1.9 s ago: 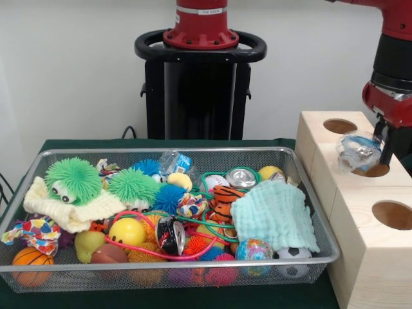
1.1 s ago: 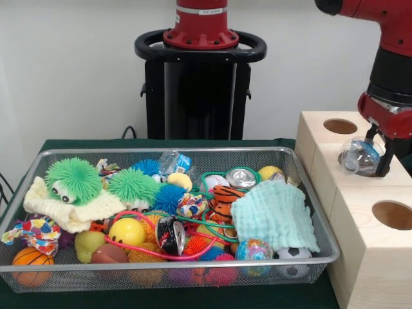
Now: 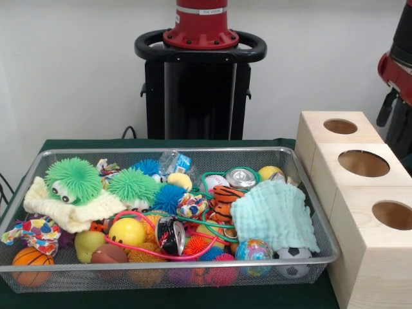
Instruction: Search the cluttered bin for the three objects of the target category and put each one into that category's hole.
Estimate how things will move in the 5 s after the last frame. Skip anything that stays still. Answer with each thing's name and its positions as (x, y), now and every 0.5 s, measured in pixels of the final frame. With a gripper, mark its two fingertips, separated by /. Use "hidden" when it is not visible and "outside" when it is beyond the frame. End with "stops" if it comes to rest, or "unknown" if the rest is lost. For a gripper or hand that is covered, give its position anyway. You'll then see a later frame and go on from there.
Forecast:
gripper: (393, 149)/(380, 134) (396, 142)/(382, 127) (344, 134)/(335, 123) (243, 120)/(238, 109) (197, 107)/(187, 97) (179, 108)/(167, 98) (175, 113)/(162, 105) (183, 122)/(168, 116) (188, 130)/(173, 125) (173, 138)/(158, 133) (173, 140)/(158, 135)

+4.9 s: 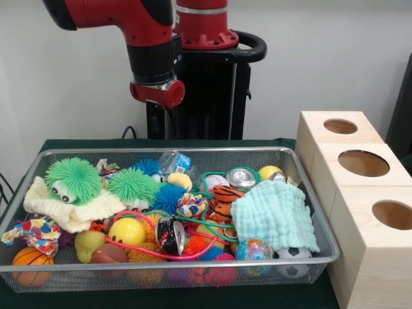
clear plastic bottle with blue label: (179, 167) (179, 167) (179, 167) (179, 167) (179, 167) (179, 167) (181, 166) (181, 166) (183, 170) (183, 167) (180, 149)
green cord: (207, 205) (207, 205) (207, 205) (207, 205) (207, 205) (207, 205) (207, 205) (207, 205) (208, 204) (208, 202) (208, 195)
gripper: (173, 139)/(158, 134) (168, 152)/(153, 147) (159, 164)/(145, 158) (172, 171)/(156, 163) (177, 170)/(161, 163) (174, 166)/(159, 158) (181, 162)/(166, 154) (181, 163)/(166, 154) (176, 164)/(170, 161) (175, 165)/(170, 162) (170, 142)/(165, 138)

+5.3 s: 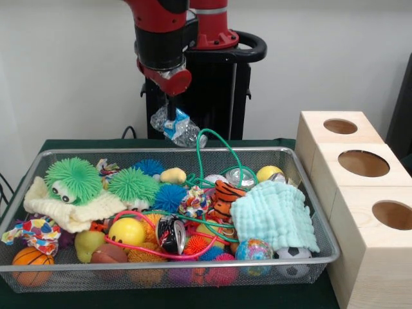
clear plastic bottle with blue label: (178, 127) (188, 109) (195, 85) (180, 74) (148, 71) (124, 47) (116, 45) (148, 78) (211, 73) (273, 39) (297, 48)
green cord: (207, 187) (207, 180) (204, 174) (201, 171) (196, 177) (196, 189) stops
crushed black soda can: (171, 236) (173, 234) (180, 234) stops
gripper: (169, 118)/(164, 113) (183, 100)/(178, 95) (194, 67)/(191, 64) (176, 55)/(176, 54) (146, 52)/(146, 51) (120, 19)/(120, 19) (116, 12)/(116, 11) (134, 65)/(134, 65) (203, 55)/(203, 55) outside (286, 30)/(285, 29)

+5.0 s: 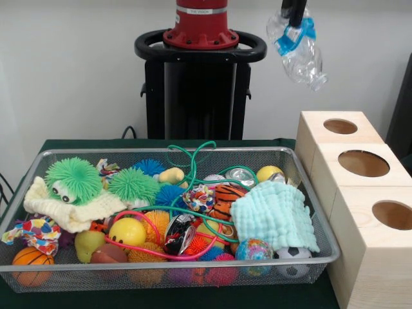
clear plastic bottle with blue label: (297, 48) (272, 105) (288, 127) (325, 122) (350, 108) (378, 108) (390, 112) (376, 115) (360, 118) (353, 122) (348, 129)
gripper: (286, 30)/(285, 29) (264, 86)/(264, 85) (279, 105)/(278, 105) (322, 100)/(322, 99) (343, 85)/(342, 85) (377, 87)/(377, 86) (392, 90)/(391, 90) (373, 95)/(373, 95) (355, 98)/(355, 97) (353, 100)/(353, 99) (346, 110)/(346, 110)

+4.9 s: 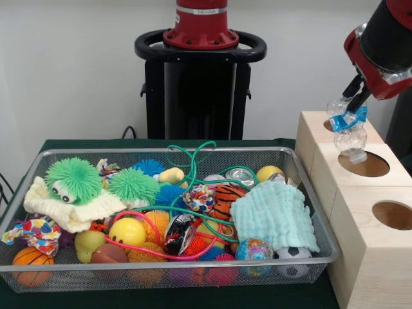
clear plastic bottle with blue label: (348, 129) (343, 136) (346, 140) (357, 152) (355, 154) hidden hidden hidden hidden hidden hidden
gripper: (346, 110)/(346, 110) (339, 120)/(339, 120) (344, 122)/(344, 121) (355, 141)/(355, 141) (361, 157)/(349, 136) (373, 140)/(360, 118) (363, 102)/(349, 82) (261, 138)/(254, 124) (213, 144)/(208, 130) (204, 138)/(199, 124) (197, 142)/(191, 129)

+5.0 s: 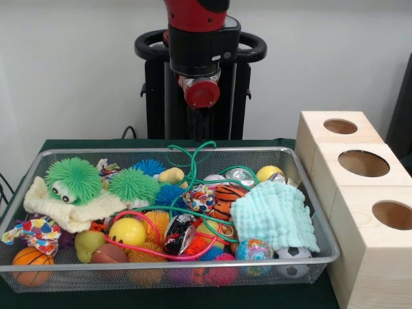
light mint cloth: (274, 217) (274, 217) (274, 217) (274, 217) (274, 217) (274, 217) (274, 217) (273, 215) (272, 213) (271, 213) (266, 198)
gripper: (197, 140)/(191, 127) (206, 156)/(198, 142) (218, 173)/(208, 158) (241, 187)/(229, 171) (274, 199)/(258, 183) (278, 205)/(263, 189) (282, 214)/(267, 199) (281, 217)/(266, 202) (274, 211)/(270, 207) (269, 207)/(269, 207) (255, 168)/(255, 168)

